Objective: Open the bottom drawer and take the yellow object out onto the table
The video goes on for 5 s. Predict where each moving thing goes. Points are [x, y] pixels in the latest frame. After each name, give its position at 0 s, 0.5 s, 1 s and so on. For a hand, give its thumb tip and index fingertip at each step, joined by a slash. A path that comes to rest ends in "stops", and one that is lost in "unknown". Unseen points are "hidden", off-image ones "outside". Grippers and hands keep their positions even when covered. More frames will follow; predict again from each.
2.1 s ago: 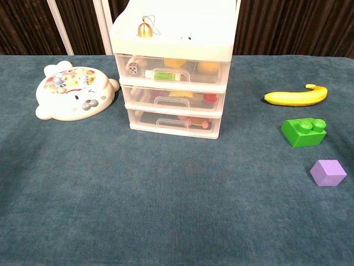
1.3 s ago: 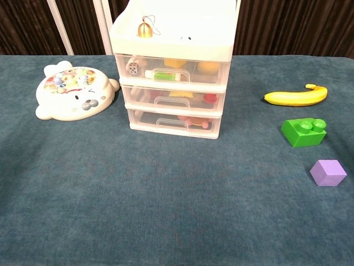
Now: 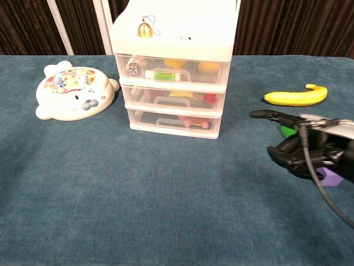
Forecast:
clear plastic drawer: [175, 89] [175, 89] [175, 89] [175, 89] [175, 89] [175, 89] [175, 89] [174, 88] [173, 88] [171, 90] [168, 93]
yellow packet: [181, 93] [181, 93] [181, 93] [181, 93] [181, 93] [181, 93] [181, 93] [179, 93] [178, 94] [176, 96] [174, 99]
black robot hand: [269, 149]/[251, 114] [217, 138]/[203, 110] [188, 131]/[183, 108] [174, 131]/[173, 109] [170, 129]/[170, 107] [162, 126]/[162, 105] [157, 125]/[157, 104] [153, 125]/[155, 103] [152, 125]/[154, 104] [149, 128]/[150, 107] [144, 133]/[145, 110]

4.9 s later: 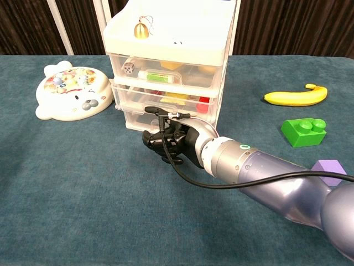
clear plastic drawer: [169, 92] [166, 97] [164, 101] [163, 105] [163, 105] [163, 105] [163, 105] [163, 105] [162, 106] [161, 108] [159, 112]
yellow packet: [174, 98] [172, 103] [170, 108] [169, 111] [169, 111] [169, 111] [169, 111] [169, 111] [168, 112] [167, 116] [166, 120]
black robot hand: [145, 132]/[146, 109] [142, 139]/[141, 115] [141, 147]/[139, 122] [140, 154]/[137, 127] [143, 151]/[138, 122] [152, 139]/[145, 104] [158, 140]/[152, 107] [160, 139]/[154, 108] [159, 141]/[152, 112] [158, 143]/[148, 118] [158, 146]/[146, 124]

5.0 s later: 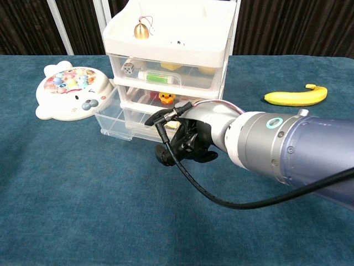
clear plastic drawer: [159, 112] [158, 116] [156, 120] stops
yellow packet: [166, 120] [164, 124] [163, 128] [162, 129] stops
black robot hand: [158, 146]/[146, 124] [159, 152]/[145, 130] [159, 157]/[144, 134] [157, 159]/[143, 135] [154, 162]/[143, 131] [153, 157]/[144, 124] [165, 138]/[155, 104] [176, 139]/[167, 109] [172, 135]/[165, 108] [167, 133]/[164, 108] [168, 137]/[161, 113]

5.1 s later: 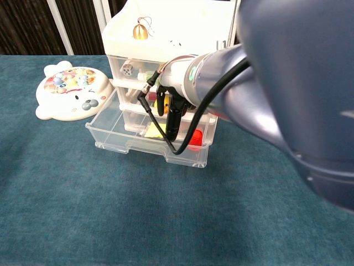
yellow packet: [161, 131] [161, 131] [163, 131] [164, 132] [165, 132] [167, 133] [166, 135] [162, 137] [157, 133] [156, 121] [181, 103]
black robot hand: [168, 139]/[161, 115] [166, 139]/[158, 114] [164, 139]/[157, 116] [160, 139]/[156, 120] [160, 139]/[156, 122] [162, 140]/[158, 122] [162, 142]/[157, 125] [160, 144]/[154, 127] [157, 140]/[150, 123] [156, 129]/[150, 110] [181, 112]/[176, 92]

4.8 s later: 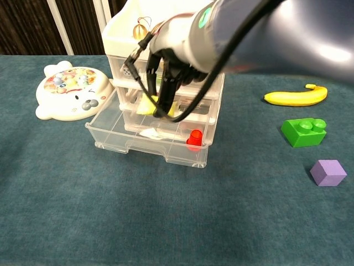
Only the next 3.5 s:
yellow packet: [157, 106] [229, 97] [294, 106] [293, 133] [269, 150] [265, 153] stops
black robot hand: [157, 115]/[152, 96] [229, 104]/[223, 84] [294, 114]/[288, 94] [293, 139]/[287, 122] [271, 156]/[267, 138] [294, 136]/[283, 110] [306, 125]/[291, 95] outside

